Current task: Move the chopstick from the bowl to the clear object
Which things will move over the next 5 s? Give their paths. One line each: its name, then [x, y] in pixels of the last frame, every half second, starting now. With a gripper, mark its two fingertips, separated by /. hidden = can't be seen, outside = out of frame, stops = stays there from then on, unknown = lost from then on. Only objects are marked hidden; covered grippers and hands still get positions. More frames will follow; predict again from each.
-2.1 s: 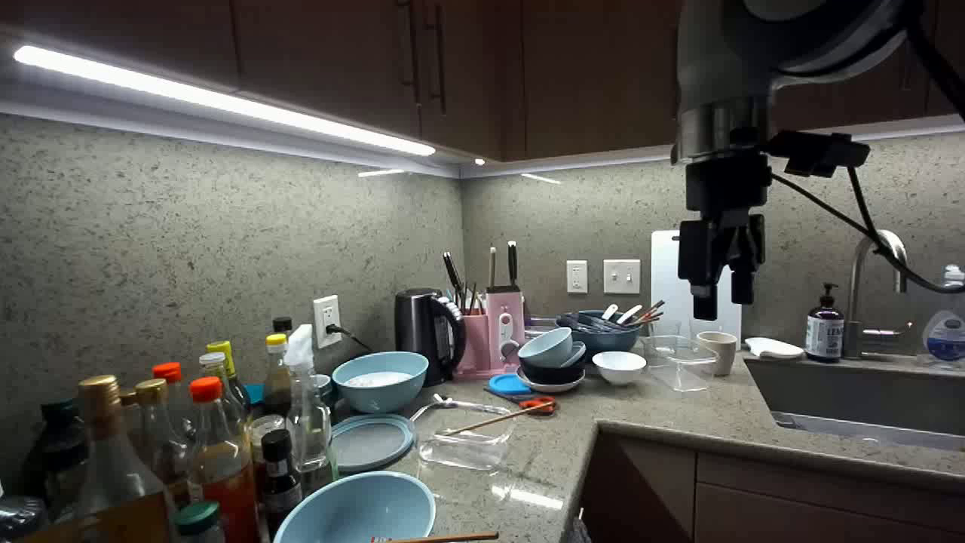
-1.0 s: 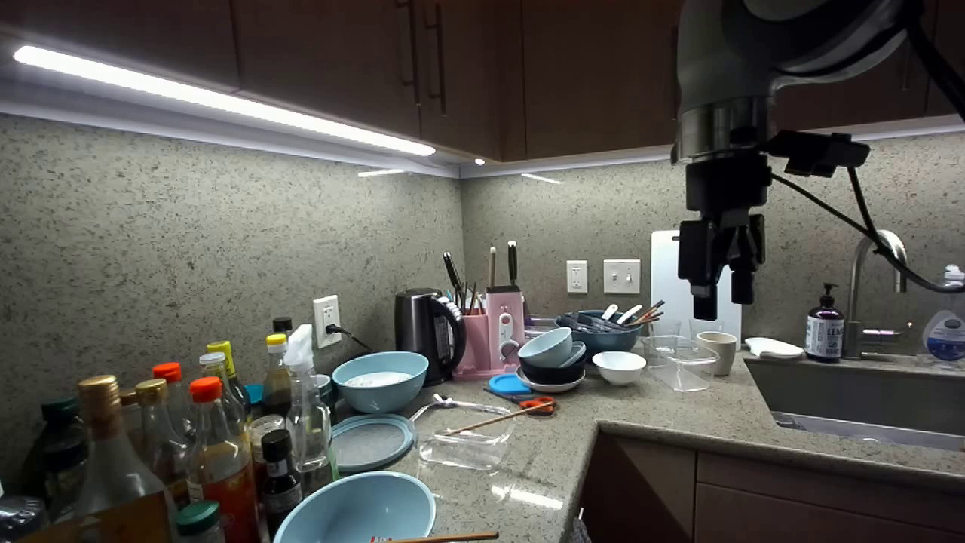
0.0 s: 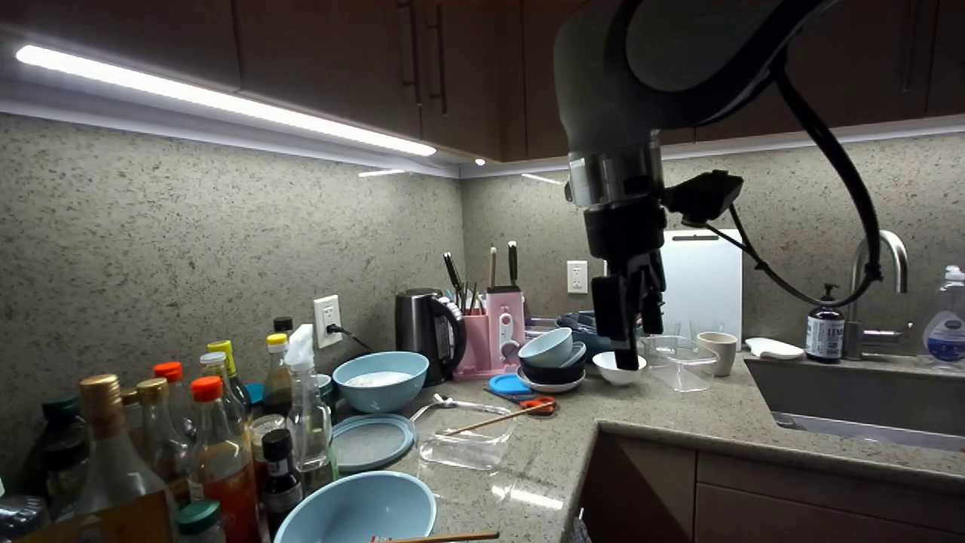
gripper: [655, 333]/[631, 367] [648, 334]/[624, 368] [583, 389]/[554, 431] [548, 421]/[517, 472] [532, 455]/[501, 512] [486, 511]/outside [460, 520]/outside [445, 525]/[443, 529] [451, 514]/[438, 536] [462, 500]/outside [474, 499]/outside

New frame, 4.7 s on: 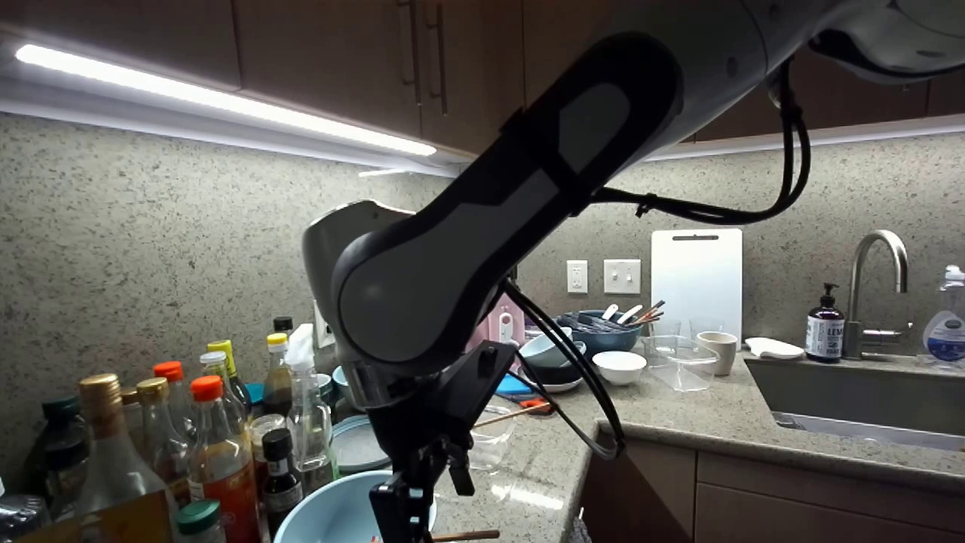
wooden chopstick: [428, 538] [428, 538] [430, 536] [431, 526] [448, 496] [497, 441] [536, 401] [543, 400] [546, 400] [531, 401] [526, 406]
gripper: [466, 496]/outside [477, 504]/outside [476, 526]/outside [468, 541]/outside [493, 493]/[489, 498] [559, 414]/[555, 419] [580, 413]/[576, 418] [601, 419]/[598, 423] [583, 404]/[581, 408] [573, 403]/[571, 406] [567, 403]/[565, 406]

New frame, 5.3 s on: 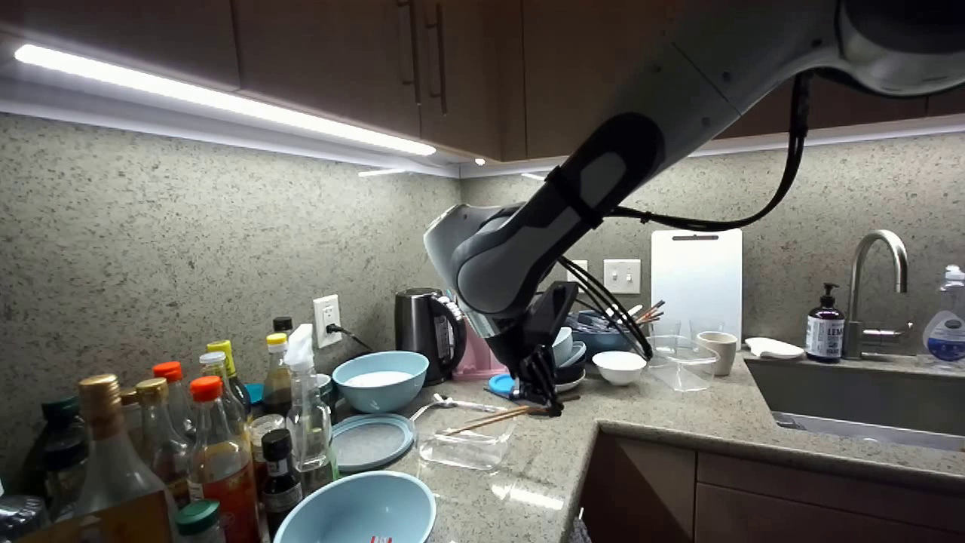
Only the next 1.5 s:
wooden chopstick: [522, 410] [506, 424] stops
gripper: [558, 410]/[557, 413] [536, 420]/[535, 423] [526, 420]/[524, 428] [524, 415]/[518, 434]

